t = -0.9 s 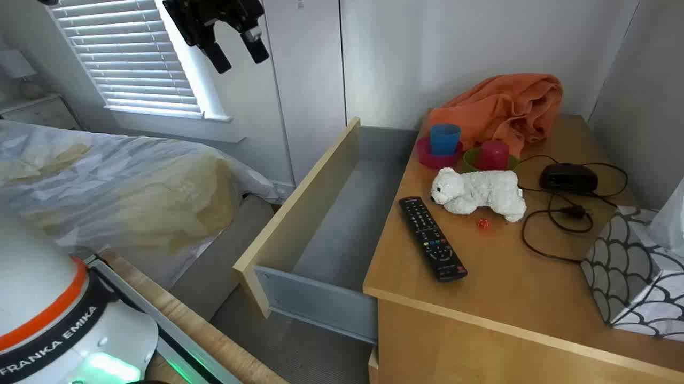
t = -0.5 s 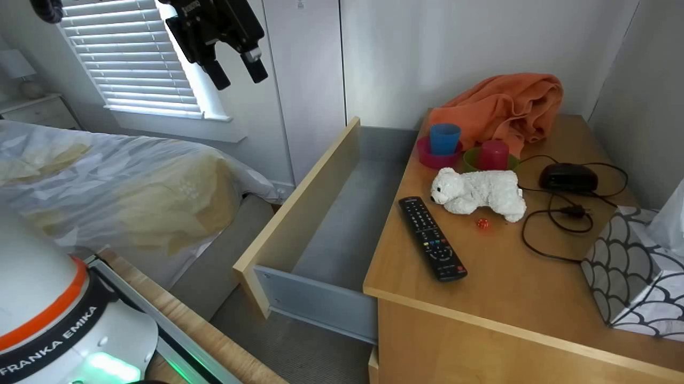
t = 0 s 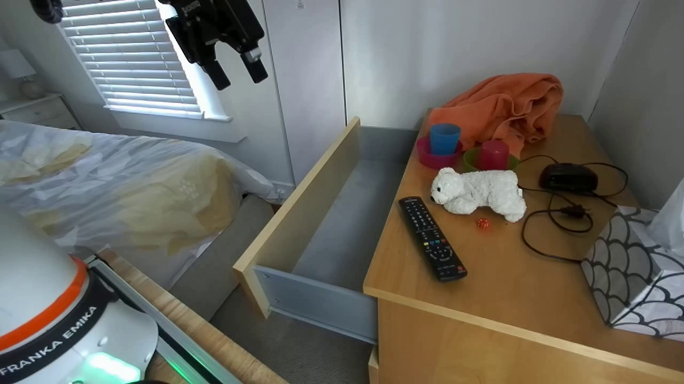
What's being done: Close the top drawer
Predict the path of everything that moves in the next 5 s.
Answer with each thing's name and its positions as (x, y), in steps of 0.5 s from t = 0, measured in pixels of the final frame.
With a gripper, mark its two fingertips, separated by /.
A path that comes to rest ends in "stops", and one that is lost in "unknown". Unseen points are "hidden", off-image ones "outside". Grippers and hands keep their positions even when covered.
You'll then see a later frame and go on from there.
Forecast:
wooden drawer with gray interior: (338, 224) (338, 224) (338, 224) (338, 224) (338, 224) (338, 224) (338, 224) (338, 224) (338, 224) (342, 224) (352, 226)
gripper: (264, 81)/(229, 89) (264, 78)/(229, 86) (248, 114)/(211, 117) (260, 145)/(227, 147) (271, 154)/(239, 156) (277, 152)/(246, 153) (285, 163)/(260, 164) (288, 178)/(280, 178) (298, 186)/(298, 186) (303, 183)/(303, 183) (314, 184)/(314, 184)

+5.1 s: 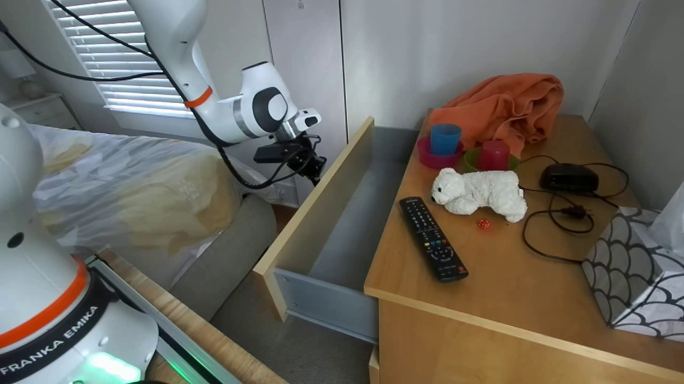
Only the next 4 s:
wooden drawer with gray interior: (354, 226) (391, 233) (408, 236) (409, 236) (422, 238) (433, 240) stops
gripper: (317, 184)/(317, 184) (356, 191)/(356, 191) (371, 197)/(371, 197) (371, 198)/(371, 198) (386, 199)/(385, 199) (383, 199)/(383, 199) (351, 174)/(351, 174) (342, 115)/(327, 112) (358, 61)/(332, 55)

